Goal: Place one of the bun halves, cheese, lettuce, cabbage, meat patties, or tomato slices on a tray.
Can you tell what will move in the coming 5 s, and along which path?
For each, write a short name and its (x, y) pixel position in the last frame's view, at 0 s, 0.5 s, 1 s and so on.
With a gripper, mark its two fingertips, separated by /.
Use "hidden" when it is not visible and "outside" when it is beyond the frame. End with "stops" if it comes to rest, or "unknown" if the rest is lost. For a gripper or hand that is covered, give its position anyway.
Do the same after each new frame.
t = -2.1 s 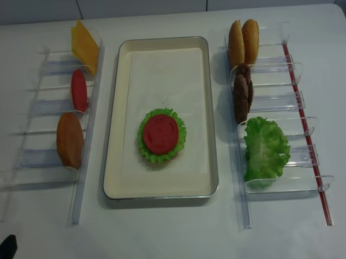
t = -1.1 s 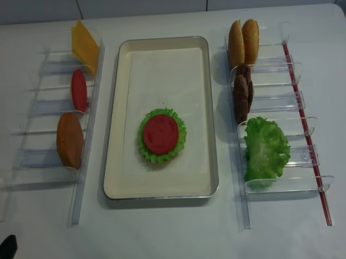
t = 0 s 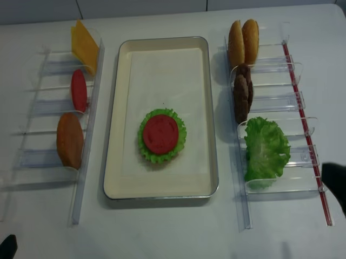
brown meat patty: (241, 99) (241, 99) (241, 99) (241, 99) (241, 99) (241, 99) (241, 99) (243, 93) (244, 85) (227, 83) (184, 90)
right gripper: outside outside (241, 99)/(285, 96) (220, 101)/(258, 96) (223, 105)/(251, 101) (229, 104)/(247, 102) (235, 103)/(247, 102) (238, 96)/(248, 95) (239, 88)/(249, 87) (223, 83)/(233, 82) (183, 91)/(191, 89)

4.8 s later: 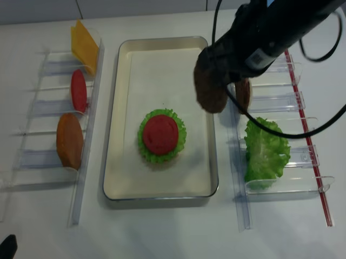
brown meat patty: (210, 85) (162, 95) (159, 106) (156, 117) (154, 121) (153, 121) (159, 120) (153, 118) (155, 122) (159, 126) (160, 127)
right gripper: (209, 84)/(217, 83) (162, 97)/(168, 96) (158, 107)/(163, 105) (155, 117)/(158, 115) (153, 121)/(156, 119) (153, 120)/(156, 118) (158, 119)/(162, 116) (155, 117)/(158, 114) (157, 121)/(160, 118) (159, 125)/(162, 122) (162, 124)/(165, 121)

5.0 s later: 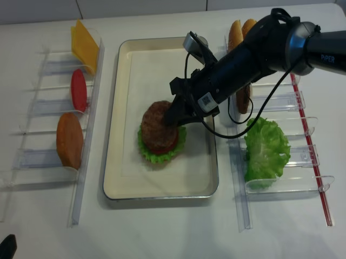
right gripper: (163, 124)/(165, 121) (166, 126)/(165, 119) (173, 127)/(167, 120) (180, 128)/(169, 122) (200, 124)/(193, 118) (226, 117)/(229, 114) (276, 111)/(300, 119) outside outside outside outside

